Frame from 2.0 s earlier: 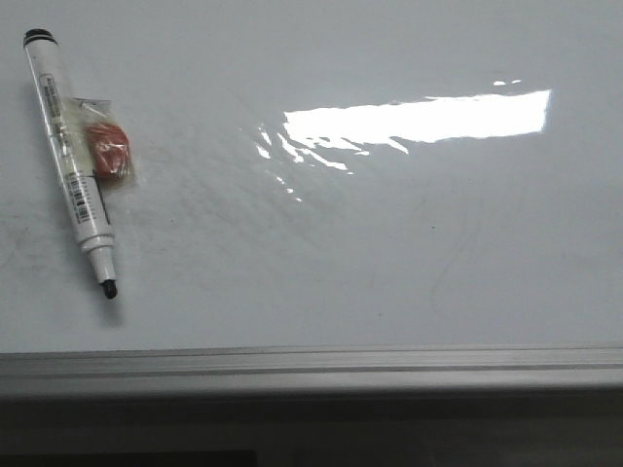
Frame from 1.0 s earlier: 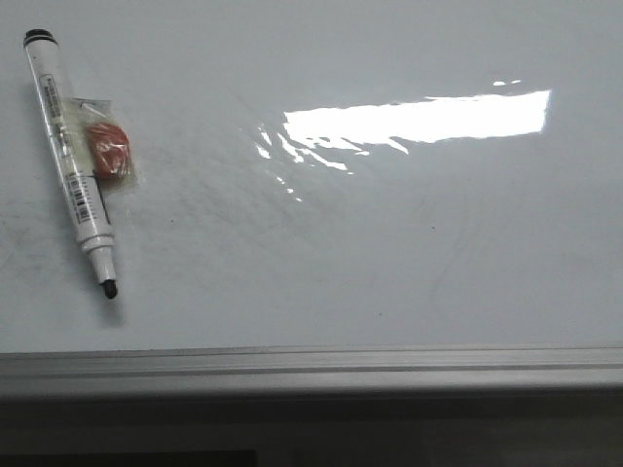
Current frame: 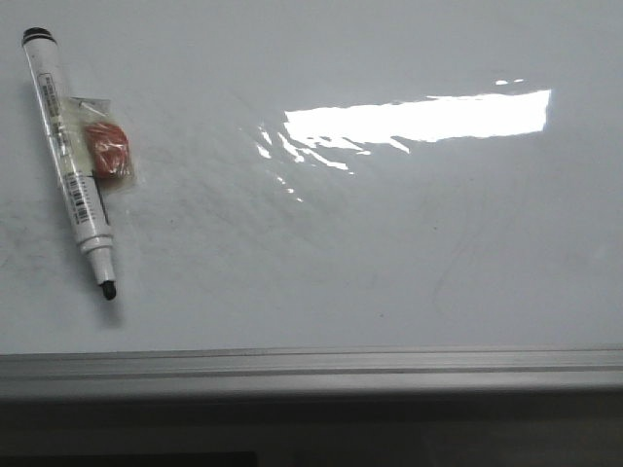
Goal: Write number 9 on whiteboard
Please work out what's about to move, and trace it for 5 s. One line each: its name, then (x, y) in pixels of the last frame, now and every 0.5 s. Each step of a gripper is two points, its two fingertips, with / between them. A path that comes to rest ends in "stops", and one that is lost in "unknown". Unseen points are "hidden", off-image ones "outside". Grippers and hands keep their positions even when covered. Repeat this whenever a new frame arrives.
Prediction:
white marker with taped red magnet: (74, 159) (74, 159) (74, 159) (74, 159) (78, 159) (87, 159) (126, 178) (188, 183) (213, 190) (228, 200) (266, 166)
left gripper: outside outside outside outside (56, 157)/(28, 186) (119, 194)/(99, 202) (148, 239)/(133, 239) (177, 278)/(168, 251) (176, 288)/(166, 244) (167, 290)/(154, 234) (160, 292)/(144, 227)
right gripper: outside outside outside outside outside outside outside (459, 93)/(492, 112) (388, 112)/(426, 126) (298, 134)/(343, 144) (226, 153)/(277, 159)

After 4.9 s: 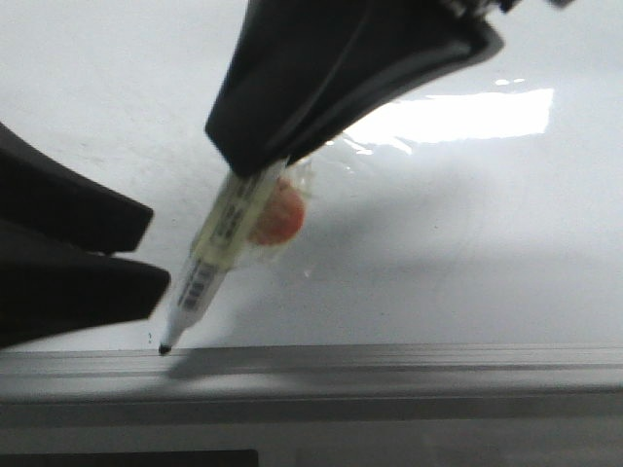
white marker with taped red magnet: (240, 207) (370, 0) (363, 33) (394, 126) (316, 80) (258, 113) (209, 104) (111, 155) (85, 173) (105, 169) (118, 167)
left gripper: (160, 292)/(144, 227) outside outside outside (151, 154)/(128, 112) (223, 206)/(196, 159) (203, 215)/(171, 171) (118, 225)/(94, 205) (106, 221)/(52, 176) (142, 208)/(33, 105) (165, 200)/(21, 63)
right gripper: (226, 153)/(277, 159) outside outside (395, 79)/(440, 95) (334, 7)/(380, 16) (253, 33)/(313, 57) (221, 14)/(291, 46) (183, 5)/(308, 50) (169, 2)/(315, 52) stops

